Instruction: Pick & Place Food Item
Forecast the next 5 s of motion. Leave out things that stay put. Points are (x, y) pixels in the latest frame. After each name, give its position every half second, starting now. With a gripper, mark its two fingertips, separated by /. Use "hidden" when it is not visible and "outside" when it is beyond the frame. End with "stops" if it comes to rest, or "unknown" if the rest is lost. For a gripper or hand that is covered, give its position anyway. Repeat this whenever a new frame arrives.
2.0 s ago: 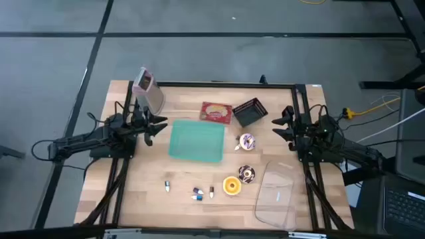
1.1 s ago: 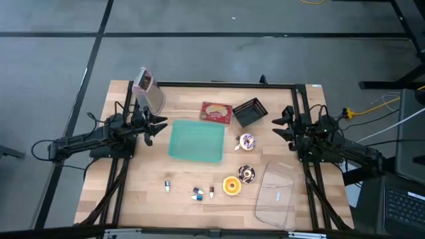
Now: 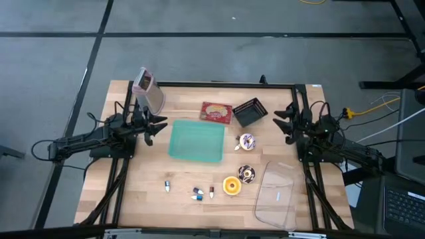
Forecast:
robot's left gripper: (168, 118)/(169, 123) (164, 108)/(166, 112) (161, 104)/(164, 108) (167, 107)/(169, 112) (176, 102)/(178, 108) (180, 91)/(182, 98) (176, 76)/(182, 83) (191, 83)/(196, 89) (193, 93)/(198, 95) (194, 93)/(199, 93) (197, 100)/(204, 98)
robot's right gripper: (273, 118)/(274, 111) (274, 113)/(275, 107) (261, 115)/(263, 109) (233, 110)/(237, 102) (231, 104)/(234, 96) (230, 107)/(233, 98) (230, 108)/(232, 99) (240, 84)/(246, 77) (245, 64)/(251, 59) (255, 56)/(261, 53) (253, 60)/(258, 57)

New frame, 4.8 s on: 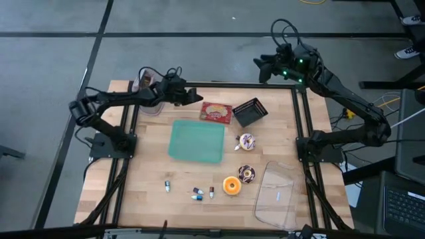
red food box: (216, 113) (216, 113) (216, 113) (216, 113) (216, 113) (216, 113) (216, 113) (220, 111) (220, 98) (218, 89) (215, 103)
robot's left gripper: (199, 101)/(204, 99) (195, 104)/(202, 103) (197, 111)/(205, 111) (197, 114)/(205, 116) (197, 116)/(205, 118) (202, 116)/(208, 117) (204, 117)/(205, 117) (209, 112)/(209, 112) (217, 94)/(217, 94) (216, 82)/(216, 82) (205, 110)/(205, 110)

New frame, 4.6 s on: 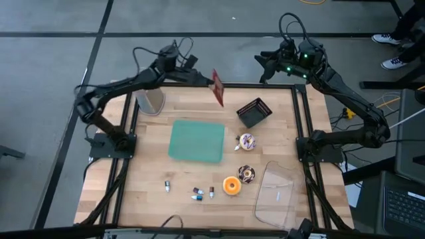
red food box: (218, 88) (214, 107) (211, 126) (208, 142) (203, 144) (199, 145) stops
robot's left gripper: (214, 84)/(214, 84) (204, 117)/(204, 117) (204, 134)/(204, 134) (199, 143)/(200, 144) (206, 135)/(209, 135) (209, 116)/(211, 115) (210, 76)/(211, 76) (204, 72)/(206, 74) (197, 65)/(199, 68) (197, 69)/(198, 72) (197, 70)/(198, 74)
robot's right gripper: (255, 56)/(259, 52) (255, 55)/(260, 51) (254, 57)/(259, 53) (253, 58)/(258, 54) (254, 53)/(258, 49) (255, 49)/(259, 45) (257, 44)/(261, 39) (247, 78)/(251, 74) (255, 121)/(260, 117) (245, 147)/(251, 142) (243, 149)/(249, 145)

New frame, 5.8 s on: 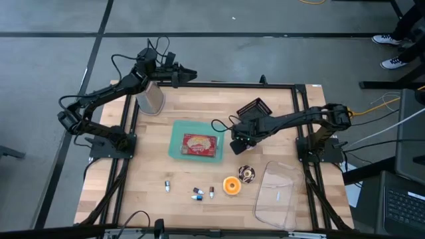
white donut with purple stripes: (247, 141) hidden hidden hidden (250, 99) (255, 106) (255, 109) (256, 112) (256, 114) stops
robot's right gripper: (241, 146)/(249, 142) (240, 143)/(246, 141) (229, 138)/(230, 138) (227, 105)/(228, 105) (244, 96)/(245, 95) (251, 106)/(252, 105) (250, 109)/(253, 108) (247, 112)/(254, 109) (247, 112)/(254, 109) (235, 116)/(241, 113) (243, 155)/(249, 151)

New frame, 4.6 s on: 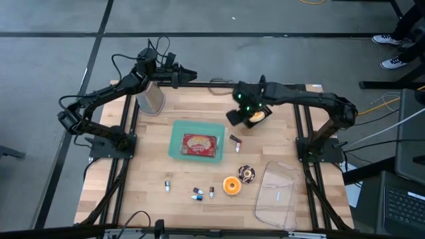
chocolate sprinkled donut: (246, 174) (246, 174) (246, 174) (246, 174) (246, 174) (247, 174) (247, 175) (247, 171) (243, 152) (242, 132) (251, 113)
robot's right gripper: (232, 122)/(238, 119) (245, 163)/(251, 158) (250, 172)/(257, 168) (252, 168)/(254, 161) (248, 168)/(249, 161) (243, 170)/(244, 163) (244, 173)/(246, 166) (245, 169)/(245, 169) (241, 157)/(241, 157) (242, 122)/(242, 122) (253, 99)/(253, 99)

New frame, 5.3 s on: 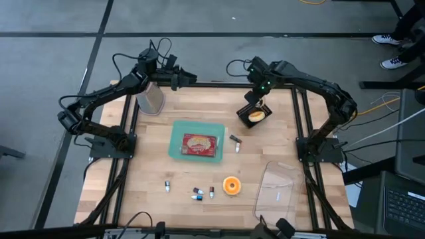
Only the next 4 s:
chocolate sprinkled donut: (257, 102) (258, 103) (258, 106) stops
robot's left gripper: (197, 77)/(197, 80) (197, 77)/(197, 80) (197, 77)/(197, 80) (197, 76)/(198, 79) (197, 76)/(198, 79) (197, 76)/(198, 79) (198, 82)/(198, 86) (198, 112)/(198, 118) (202, 96)/(203, 103)
robot's right gripper: (256, 94)/(256, 94) (256, 94)/(256, 94) (257, 96)/(257, 96) (259, 103)/(259, 103) (258, 102)/(260, 98) (257, 101)/(260, 96) (246, 111)/(248, 106) (243, 111)/(246, 106) (245, 141)/(247, 136)

